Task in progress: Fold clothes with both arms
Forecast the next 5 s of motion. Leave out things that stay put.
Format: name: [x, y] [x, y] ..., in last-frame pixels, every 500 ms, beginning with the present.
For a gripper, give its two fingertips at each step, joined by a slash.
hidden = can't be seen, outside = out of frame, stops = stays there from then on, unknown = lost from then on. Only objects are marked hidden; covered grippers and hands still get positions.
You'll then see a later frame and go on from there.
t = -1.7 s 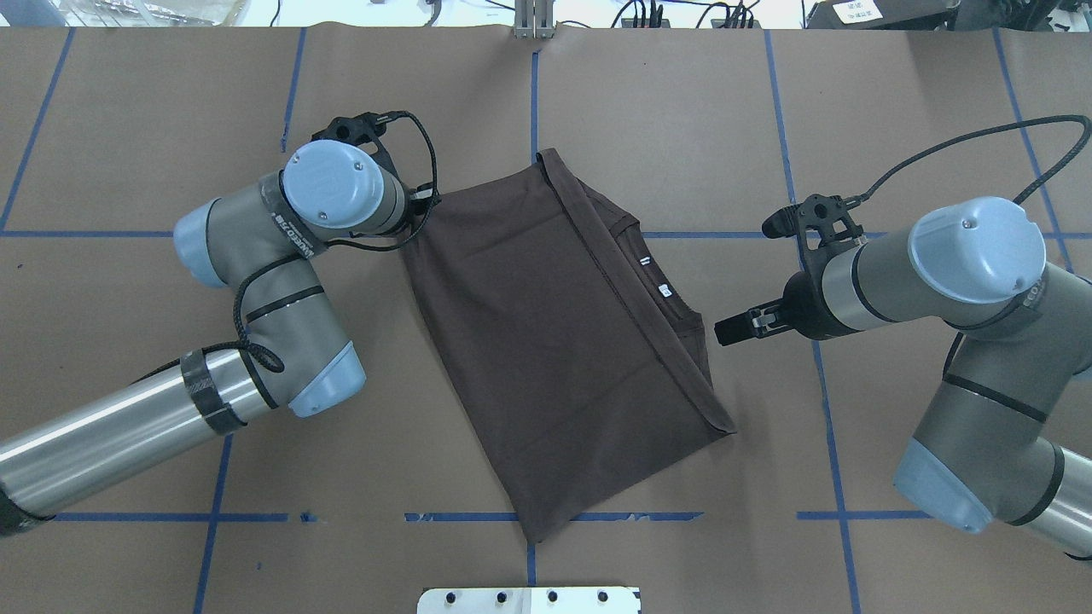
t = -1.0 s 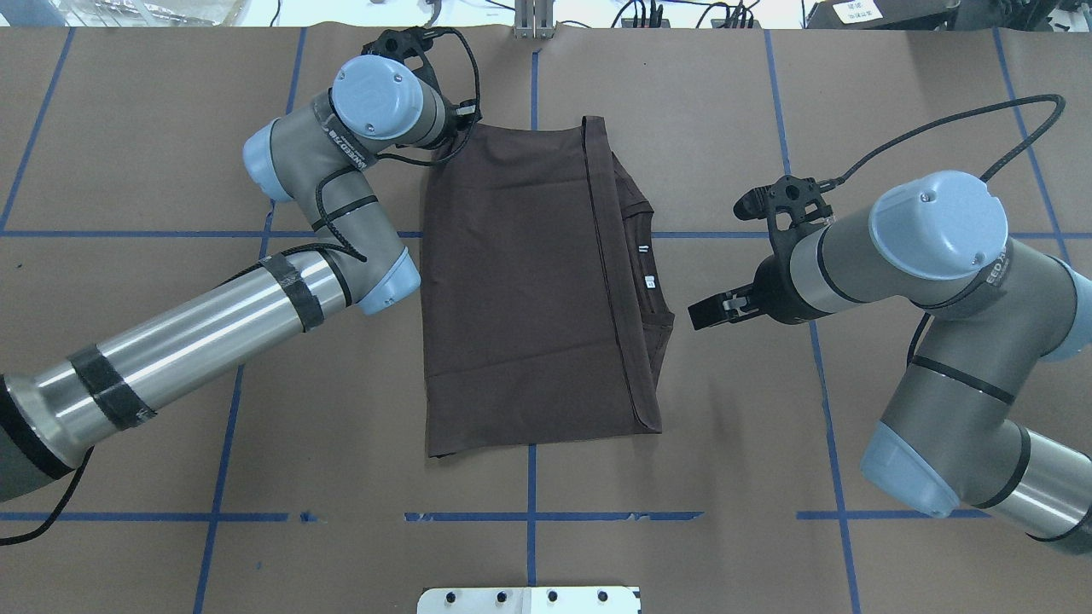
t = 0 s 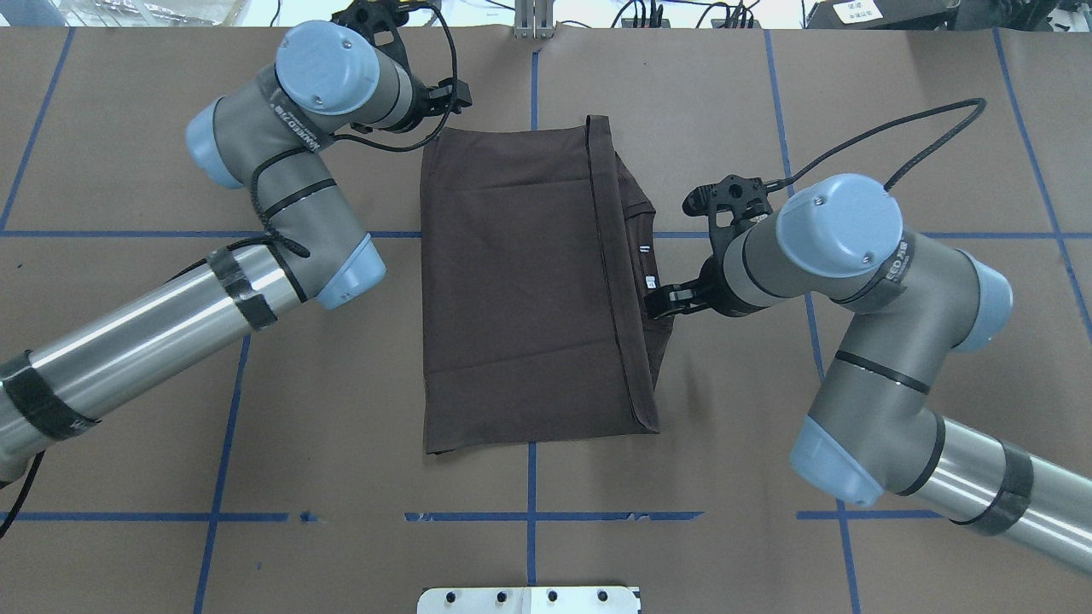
robot's left gripper: [398, 122]/[456, 107] [371, 144]/[433, 129] [370, 150]/[431, 135] [369, 152]/[430, 136] [370, 152]/[431, 137] [370, 152]/[431, 137] [370, 152]/[431, 137] [372, 154]/[433, 138] [374, 154]/[435, 138] [375, 153]/[436, 138] [383, 224]/[442, 204]
robot's right gripper: [658, 313]/[720, 301] [614, 361]/[678, 346] [617, 395]/[680, 379] [624, 410]/[686, 393] [630, 415]/[692, 397] [637, 416]/[699, 399] [643, 405]/[705, 389] [655, 398]/[717, 382] [687, 388]/[750, 373] [683, 347]/[747, 332] [651, 314]/[717, 302]

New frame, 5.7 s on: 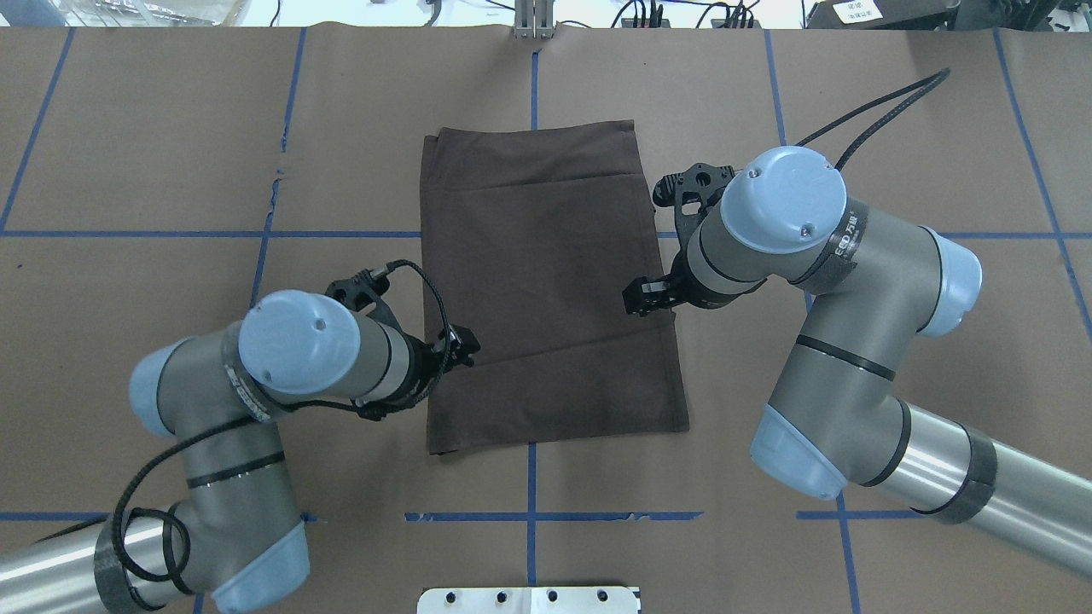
robot's left gripper: [414, 397]/[468, 360] [423, 458]/[475, 420] [425, 460]/[469, 427] [434, 447]/[453, 433] [442, 437]/[444, 435] [441, 434]/[442, 434] stops
robot's right gripper: [643, 310]/[709, 298] [642, 310]/[708, 299] [642, 309]/[708, 299] [643, 310]/[709, 300] [645, 314]/[711, 303] [643, 321]/[709, 312] [617, 359]/[683, 362] [610, 381]/[672, 403] [627, 389]/[686, 417] [636, 398]/[696, 425] [641, 404]/[689, 425]

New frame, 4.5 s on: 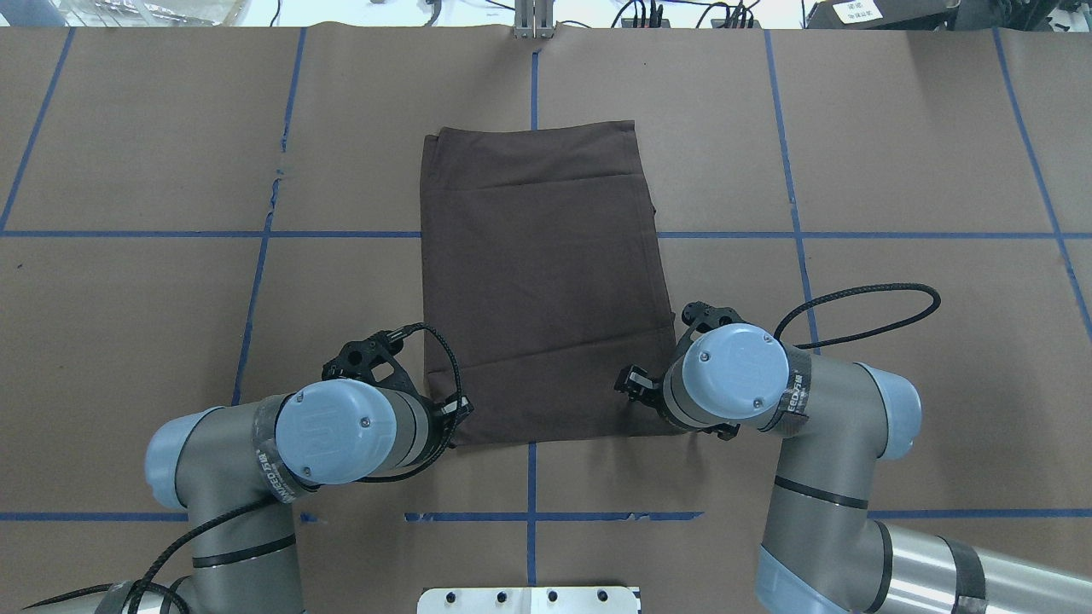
dark brown T-shirt: [544, 288] [544, 288] [544, 288] [544, 288] [541, 295] [535, 319] [534, 358] [533, 340] [533, 296] [527, 263] [523, 238]
robot's left gripper: [442, 428]/[443, 427] [442, 427]/[443, 427] [442, 426]/[443, 426] [441, 426]/[442, 426] [441, 429]/[442, 428] [431, 465]/[433, 465] [423, 497]/[425, 497] [433, 439]/[434, 439] [434, 274]/[435, 273] [419, 182]/[420, 181] [425, 152]/[426, 152]
robot's right gripper: [636, 397]/[695, 424] [639, 402]/[691, 426] [648, 409]/[675, 421] [654, 414]/[655, 414] [649, 409]/[650, 410] [661, 445]/[662, 445] [650, 497]/[651, 498] [634, 402]/[635, 403] [624, 265]/[625, 266] [611, 206]/[612, 206] [618, 179]/[619, 180]

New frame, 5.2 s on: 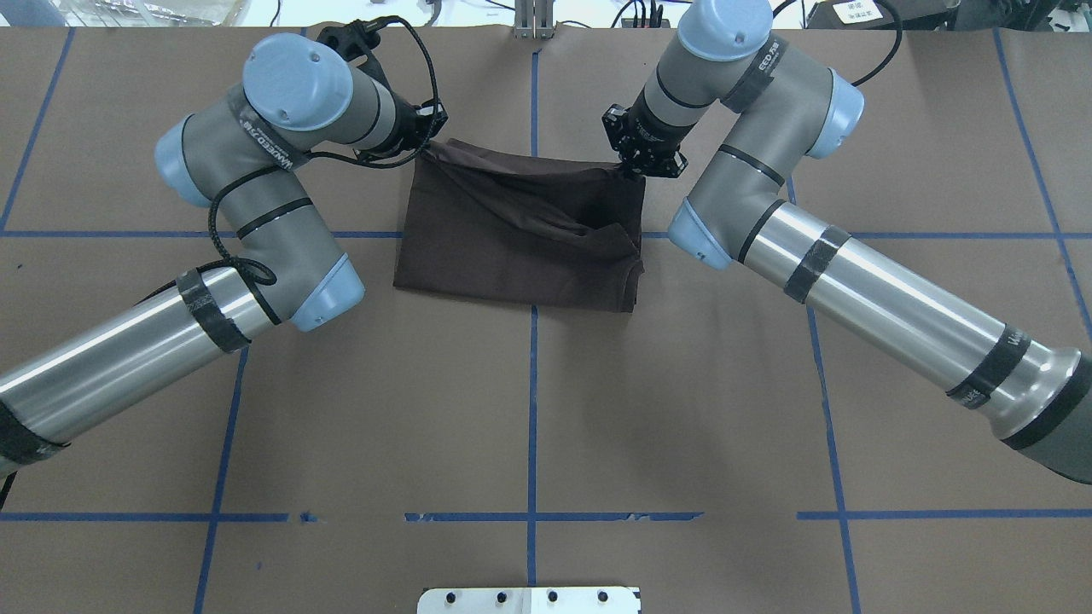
dark brown T-shirt: [522, 230] [534, 217] [534, 217] [534, 217] [534, 217] [534, 217] [534, 217] [540, 214] [547, 212] stops
robot's left gripper: [424, 142]/[425, 141] [417, 114]/[454, 94] [397, 103]/[450, 75] [332, 110]/[388, 90] [314, 114]/[370, 95] [311, 113]/[367, 94] [311, 112]/[366, 94] [311, 112]/[367, 94] [312, 111]/[368, 93] [314, 110]/[371, 91] [287, 99]/[344, 83]
robot's right gripper: [624, 172]/[625, 173] [624, 146]/[639, 159] [609, 124]/[654, 161] [575, 151]/[628, 177] [570, 183]/[625, 202] [571, 206]/[622, 223] [589, 222]/[601, 225] [597, 211]/[600, 212] [618, 175]/[620, 176] [635, 163]/[639, 165] [653, 123]/[698, 132]

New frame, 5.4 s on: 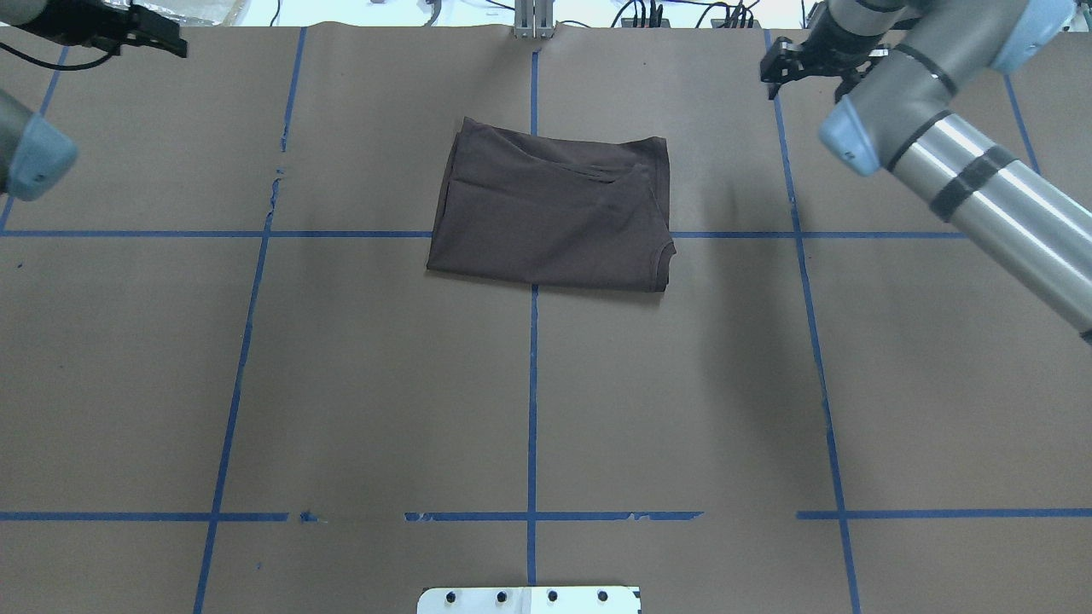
robot's left gripper: [118, 49]/[180, 52] outside outside outside outside outside outside stops
robot's right gripper: [776, 97]/[837, 101] [1005, 123]/[1068, 125] outside outside outside outside outside outside outside stops

